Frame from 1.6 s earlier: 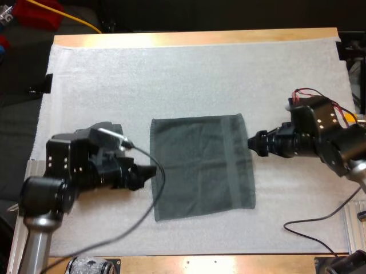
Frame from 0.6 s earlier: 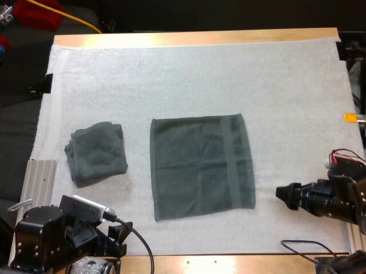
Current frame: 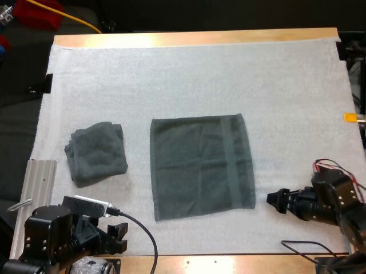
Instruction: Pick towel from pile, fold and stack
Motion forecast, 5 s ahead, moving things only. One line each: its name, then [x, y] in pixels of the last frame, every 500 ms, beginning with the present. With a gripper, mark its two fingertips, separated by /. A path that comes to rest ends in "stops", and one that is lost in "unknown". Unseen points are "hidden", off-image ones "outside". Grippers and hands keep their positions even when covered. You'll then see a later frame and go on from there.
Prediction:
robot's left gripper: [100, 221]/[126, 222] [100, 221]/[126, 222] [100, 221]/[126, 222] [100, 221]/[126, 222] [100, 221]/[126, 222] [100, 221]/[126, 222] [103, 208]/[129, 210] [122, 208]/[144, 206] [140, 211]/[159, 206] [149, 211]/[167, 202] [156, 215]/[172, 205]
robot's right gripper: [269, 199]/[291, 196] [258, 194]/[278, 193] [249, 196]/[268, 198] [242, 195]/[259, 199] [241, 196]/[255, 199] [247, 198]/[255, 200] [251, 200]/[253, 200] [250, 201]/[251, 201] stops

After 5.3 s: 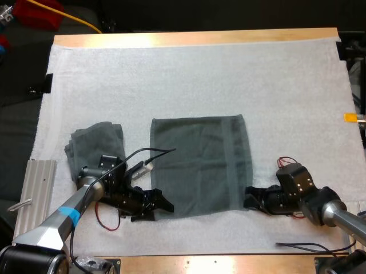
dark green towel: [201, 167] [200, 173] [199, 178] [197, 186] [196, 194] [194, 186] [193, 177] [193, 173] [193, 171] stops
robot's left gripper: [161, 217]/[176, 205] [165, 214]/[169, 211] [158, 213]/[159, 213] [156, 235]/[156, 235] [157, 247]/[157, 247] [169, 222]/[169, 222] [165, 192]/[165, 192] [164, 178]/[164, 178] [158, 171]/[158, 171] [151, 170]/[163, 165] [154, 168]/[170, 161]
robot's right gripper: [248, 202]/[249, 202] [248, 202]/[249, 202] [247, 203]/[248, 202] [248, 213]/[249, 212] [247, 220]/[249, 219] [240, 198]/[241, 198] [236, 174]/[237, 174] [234, 164]/[236, 165] [234, 161]/[235, 162] [231, 150]/[232, 151] [223, 142]/[239, 149]

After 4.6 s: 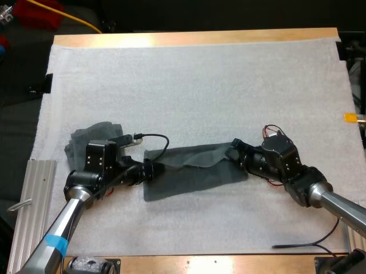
robot's left gripper: [149, 169]/[166, 162] [158, 169]/[173, 162] [155, 164]/[169, 161] [148, 182]/[163, 182] [126, 194]/[147, 195] [118, 193]/[141, 195] [121, 196]/[143, 198] [122, 202]/[144, 204] [122, 204]/[144, 205] [122, 204]/[144, 205] [122, 209]/[144, 209]
robot's right gripper: [229, 148]/[233, 150] [221, 142]/[238, 147] [224, 154]/[243, 152] [236, 164]/[257, 161] [252, 174]/[276, 168] [265, 151]/[293, 141] [279, 140]/[304, 134] [270, 147]/[287, 143] [257, 155]/[270, 154] [239, 151]/[253, 151] [224, 154]/[239, 153]

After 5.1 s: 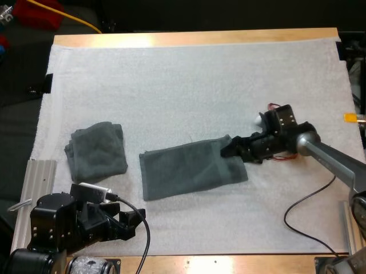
dark green towel: [192, 167] [205, 167] [219, 167] [229, 168] [228, 169] [217, 168] [214, 170] stops
robot's left gripper: [122, 209]/[144, 209] [122, 209]/[144, 209] [128, 212]/[148, 213] [130, 213]/[150, 214] [131, 214]/[151, 216] [131, 215]/[151, 216] [131, 215]/[151, 216] [131, 219]/[150, 220] stops
robot's right gripper: [222, 155]/[237, 153] [224, 159]/[231, 158] [245, 158]/[246, 158] [273, 158]/[275, 158] [260, 161]/[261, 161] [227, 156]/[228, 156] [213, 162]/[214, 162] [212, 163]/[213, 163] [193, 165]/[213, 164] [176, 172]/[194, 168] [176, 171]/[195, 167]

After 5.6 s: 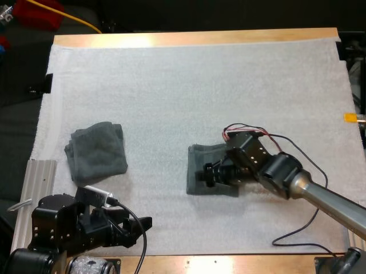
robot's left gripper: [131, 216]/[151, 218] [132, 207]/[151, 210] [136, 191]/[156, 192] [145, 177]/[164, 175] [155, 174]/[172, 170] [164, 163]/[179, 157] [169, 168]/[183, 157] [175, 171]/[192, 164] [186, 178]/[203, 170] [199, 182]/[216, 174] [207, 183]/[217, 178]
robot's right gripper: [198, 174]/[219, 163] [218, 175]/[241, 162] [220, 174]/[244, 161] [220, 174]/[244, 161] [220, 174]/[244, 161] [220, 174]/[244, 161] [220, 174]/[244, 161] [220, 174]/[244, 161] [221, 175]/[245, 162] [224, 179]/[248, 165] [224, 179]/[248, 165]

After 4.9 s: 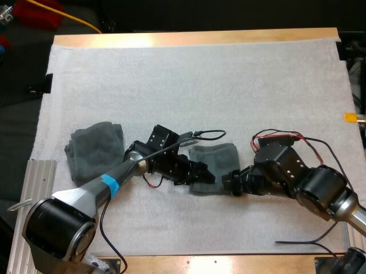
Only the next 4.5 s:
dark green towel: [214, 170] [192, 157] [170, 144] [148, 131] [129, 138] [111, 145] [100, 146] [95, 149] [93, 152] [93, 152]
robot's left gripper: [205, 184]/[219, 177] [212, 175]/[213, 174] [184, 151]/[186, 151] [146, 137]/[148, 136] [114, 138]/[116, 138] [106, 152]/[108, 151] [95, 150]/[97, 149] [79, 158]/[94, 153] [53, 160]/[77, 152] [65, 135]/[93, 129]
robot's right gripper: [224, 179]/[248, 165] [223, 178]/[247, 165] [209, 169]/[231, 157] stops

